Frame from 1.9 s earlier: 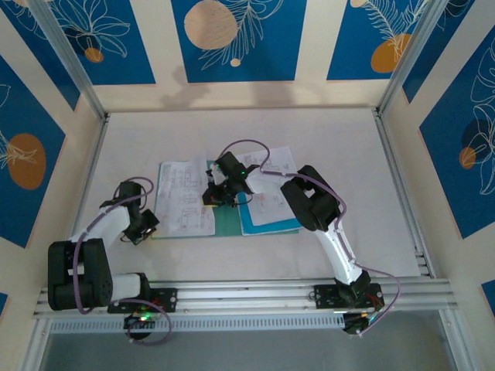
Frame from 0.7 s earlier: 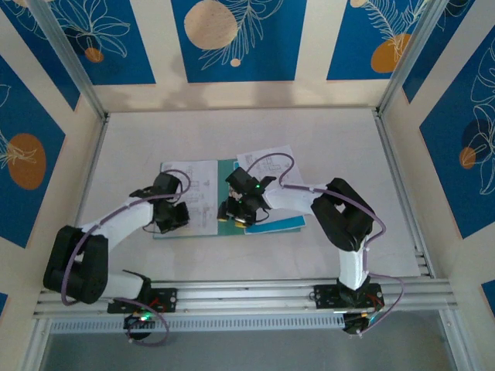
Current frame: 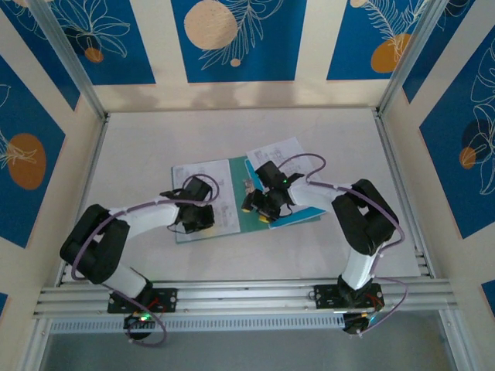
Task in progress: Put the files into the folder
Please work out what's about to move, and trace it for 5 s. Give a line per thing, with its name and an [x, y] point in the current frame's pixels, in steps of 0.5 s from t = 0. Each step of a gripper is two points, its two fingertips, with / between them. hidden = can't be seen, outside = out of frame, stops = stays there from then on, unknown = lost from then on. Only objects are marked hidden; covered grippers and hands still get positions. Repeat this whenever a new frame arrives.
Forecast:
robot's right gripper: [246, 210]/[260, 217] [244, 193]/[259, 200] [242, 190]/[254, 197] [242, 190]/[254, 198] [243, 191]/[255, 199] [244, 191]/[257, 199] [243, 191]/[256, 198] [243, 179]/[259, 187] [238, 191]/[253, 198] stops

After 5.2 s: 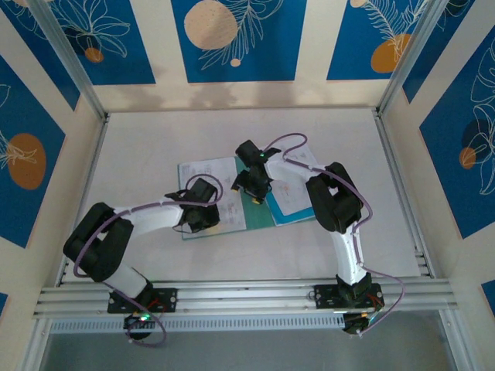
white sheet with drawings and red stamp: [291, 175] [294, 175] [295, 175] [295, 175] [295, 176] [293, 178] [292, 182] [292, 182] [295, 184] [297, 186] [300, 186]
robot's left gripper: [213, 222]/[213, 222] [212, 221]/[212, 221] [212, 221]/[212, 221] [212, 221]/[212, 221] [211, 221]/[211, 221] [206, 222]/[206, 222] [218, 215]/[225, 213] [260, 229]/[267, 227] [268, 227]/[271, 226] [270, 226]/[270, 226] [274, 226]/[274, 226]
robot's right gripper: [240, 192]/[255, 200] [241, 192]/[257, 199] [243, 193]/[259, 199] [243, 190]/[259, 197] [247, 174]/[263, 181] [250, 181]/[265, 188] [287, 189]/[296, 195] [292, 197]/[300, 203] [294, 200]/[302, 206] [296, 198]/[304, 204] [301, 192]/[309, 198]

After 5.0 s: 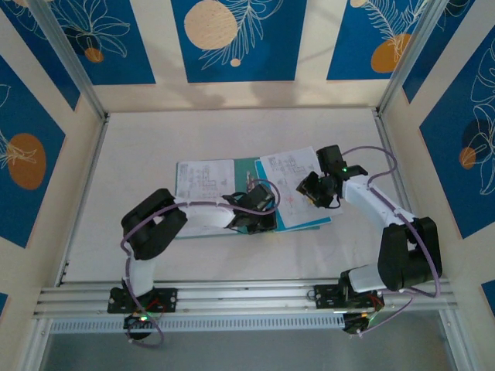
white sheet with drawings and red stamp: [300, 186] [296, 188] [293, 189] [290, 189] [286, 191] [282, 192] stops
blue booklet: [291, 190] [286, 192] stops
robot's left gripper: [274, 226]/[274, 226] [265, 228]/[265, 228] [260, 227]/[260, 227] [259, 227]/[260, 227] [256, 227]/[263, 224] [256, 227]/[262, 224] [257, 226]/[261, 224] [258, 225]/[258, 225] [257, 226]/[257, 226] [252, 225]/[255, 223] [248, 226]/[253, 223]
robot's right gripper: [301, 192]/[309, 198] [301, 196]/[308, 202] [299, 196]/[307, 203] [285, 200]/[293, 206] [277, 203]/[284, 209] [274, 205]/[281, 211] [271, 206]/[278, 212] [270, 205]/[279, 213] [270, 204]/[281, 213] [266, 201]/[276, 209] [269, 202]/[278, 209]

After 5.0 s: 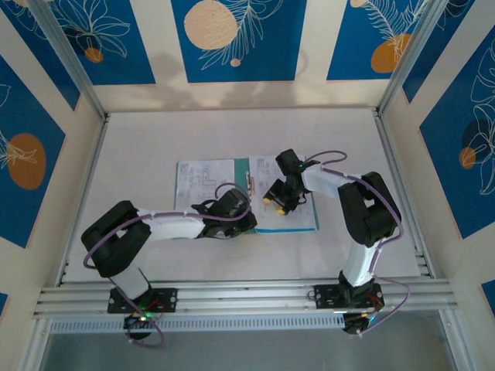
robot's left gripper: [248, 226]/[253, 223] [250, 224]/[257, 221] [252, 226]/[258, 223] [256, 224]/[256, 224] [258, 223]/[258, 223] [257, 222]/[257, 222] [253, 222]/[259, 218] [252, 223]/[258, 219] [242, 222]/[248, 218] [223, 221]/[227, 220] [215, 229]/[217, 228]
robot's right gripper: [269, 202]/[278, 209] [272, 203]/[281, 211] [271, 204]/[281, 212] [270, 204]/[280, 212] [269, 202]/[279, 209] [269, 202]/[279, 209] [269, 202]/[279, 209] [268, 202]/[279, 209] [266, 198]/[279, 206] [262, 183]/[266, 186] [247, 162]/[248, 163]

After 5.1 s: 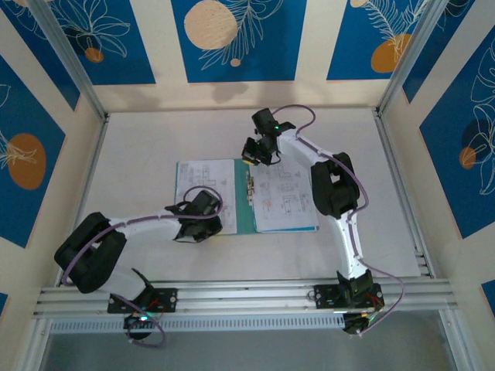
green folder: [244, 196] [244, 196] [244, 196] [244, 196] [245, 196] [246, 196] [247, 196] [249, 195] [254, 192] [260, 190] [263, 189]
white sheet with drawings: [206, 197] [206, 197] [206, 197] [206, 197] [206, 197] [208, 196] [209, 195] [211, 194] [216, 195] [223, 197] [226, 199]
white sheet with drawings and red stamp: [282, 192] [283, 192] [283, 192] [283, 192] [284, 192] [285, 194] [286, 194] [288, 193] [291, 187] [295, 179] [297, 175]
blue booklet: [282, 194] [283, 193] [283, 193] [283, 193] [283, 194] [284, 196] [285, 196] [287, 194] [290, 189] [295, 182] [297, 177]
robot's left gripper: [215, 229]/[217, 228] [216, 228]/[217, 228] [216, 228]/[217, 227] [216, 228]/[217, 227] [216, 228]/[217, 227] [216, 228]/[217, 227] [217, 227]/[218, 227] [217, 227]/[219, 226] [233, 227]/[234, 226] [242, 226]/[243, 225] [249, 226]/[249, 226]
robot's right gripper: [246, 161]/[246, 161] [245, 161]/[245, 162] [244, 166]/[245, 166] [243, 167]/[243, 167] [242, 168]/[242, 168] [243, 167]/[243, 168] [243, 170]/[243, 171] [247, 182]/[248, 183] [268, 188]/[271, 191] [266, 178]/[270, 187] [268, 179]/[271, 186]

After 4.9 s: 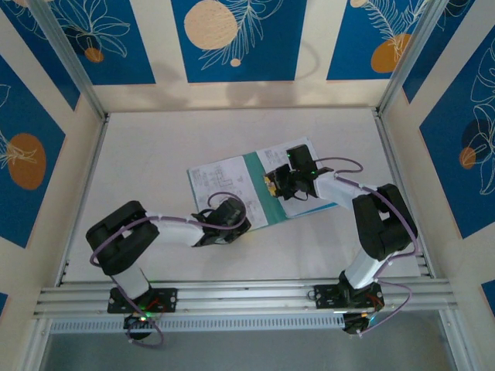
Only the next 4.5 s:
robot's right gripper: [267, 180]/[270, 187] [271, 179]/[273, 185] [270, 178]/[272, 183] [270, 179]/[271, 183] [270, 181]/[270, 182] [273, 186]/[273, 186] [274, 191]/[274, 191] stops

